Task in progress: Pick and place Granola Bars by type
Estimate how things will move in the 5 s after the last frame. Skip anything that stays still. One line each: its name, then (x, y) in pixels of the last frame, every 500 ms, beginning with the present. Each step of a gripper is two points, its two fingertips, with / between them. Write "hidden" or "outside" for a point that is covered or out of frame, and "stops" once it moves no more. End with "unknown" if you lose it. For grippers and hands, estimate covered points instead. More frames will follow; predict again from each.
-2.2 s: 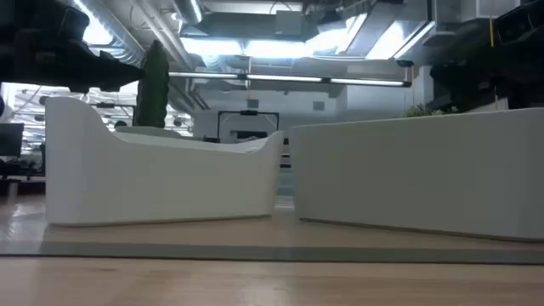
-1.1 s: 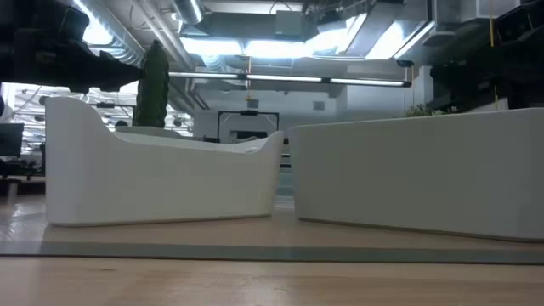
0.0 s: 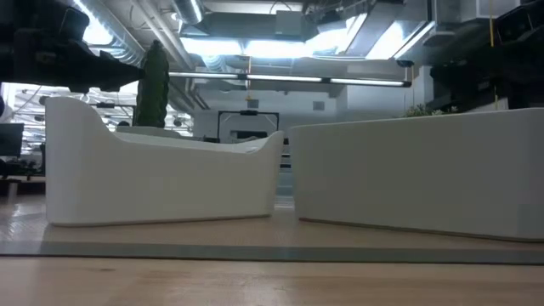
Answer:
robot's left gripper: (146, 76)/(139, 73) (146, 76)/(139, 74) (146, 76)/(139, 74) (147, 67)/(140, 60) (151, 41)/(148, 29) (149, 18)/(147, 5) (198, 29)/(202, 26) (172, 117)/(182, 114) (180, 171)/(188, 176) (173, 193)/(180, 199) (184, 187)/(185, 187)
robot's right gripper: (461, 60)/(430, 74) (461, 60)/(430, 74) (461, 60)/(430, 74) (454, 66)/(427, 75) (459, 48)/(429, 64) outside/(425, 26) outside outside outside outside outside

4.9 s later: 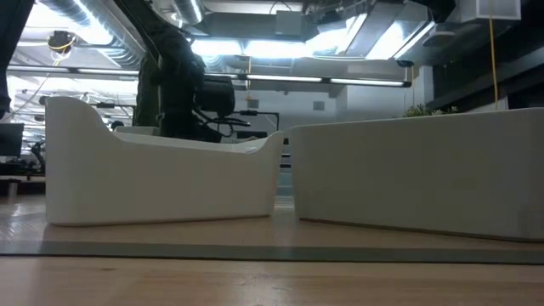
teal and pink granola bar: hidden (221, 59) hidden hidden (165, 70) hidden hidden hidden hidden hidden hidden
robot's left gripper: (177, 195)/(178, 195) (244, 51)/(244, 51) outside outside (152, 110)/(152, 109) (144, 72)/(147, 54) outside outside outside outside (45, 8)/(46, 7)
robot's right gripper: outside outside outside outside/(394, 2) outside/(394, 15) (411, 6)/(399, 27) (411, 9)/(399, 29) (409, 11)/(398, 33) (403, 21)/(393, 44) (407, 17)/(393, 43) (408, 19)/(393, 42)

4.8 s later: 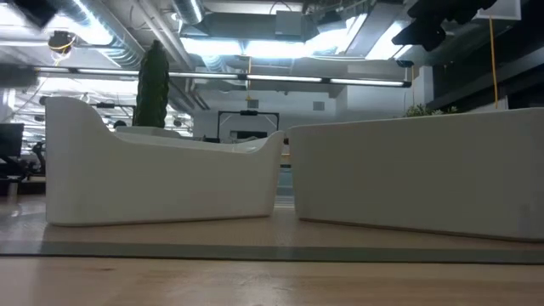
white granola bar: (10, 76) hidden hidden (291, 19) (290, 116) (286, 189) (286, 192) stops
robot's left gripper: outside outside outside (288, 38)/(289, 37) (283, 128)/(284, 128) (266, 124)/(277, 121) outside outside outside outside outside

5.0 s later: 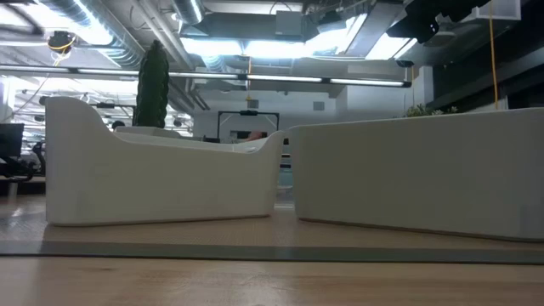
robot's right gripper: (405, 14)/(388, 35) outside/(382, 20) outside outside outside outside outside outside outside (375, 18)/(374, 20) (378, 97)/(377, 99)

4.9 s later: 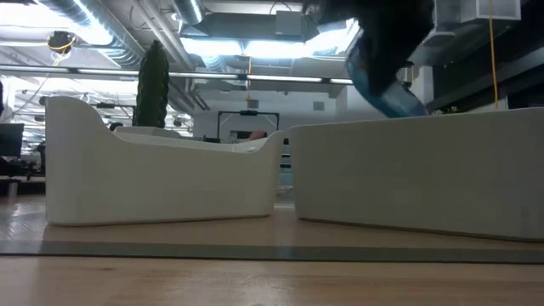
robot's right gripper: (375, 95)/(374, 97) (384, 92)/(378, 103) (409, 70)/(412, 74) (433, 100)/(442, 99) (460, 169)/(469, 167) (440, 176)/(455, 175) (441, 204)/(455, 200) (443, 191)/(444, 192) (414, 74)/(414, 76) outside outside

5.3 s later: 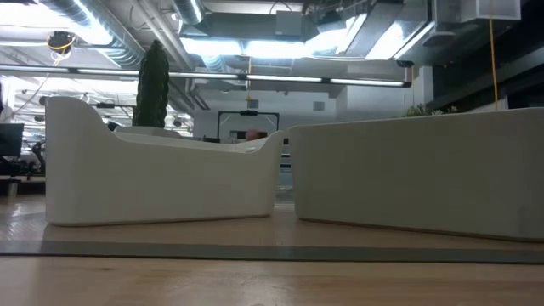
teal and pink granola bar: hidden hidden hidden hidden hidden hidden hidden (292, 14) (253, 24) hidden hidden
robot's left gripper: outside outside outside outside outside outside outside outside (203, 78)/(203, 78) (184, 107)/(186, 102) (192, 85)/(196, 82)
robot's right gripper: outside outside outside outside outside outside outside/(403, 4) (397, 26)/(398, 33) (390, 24)/(392, 30) (396, 27)/(398, 35) (505, 95)/(510, 103)

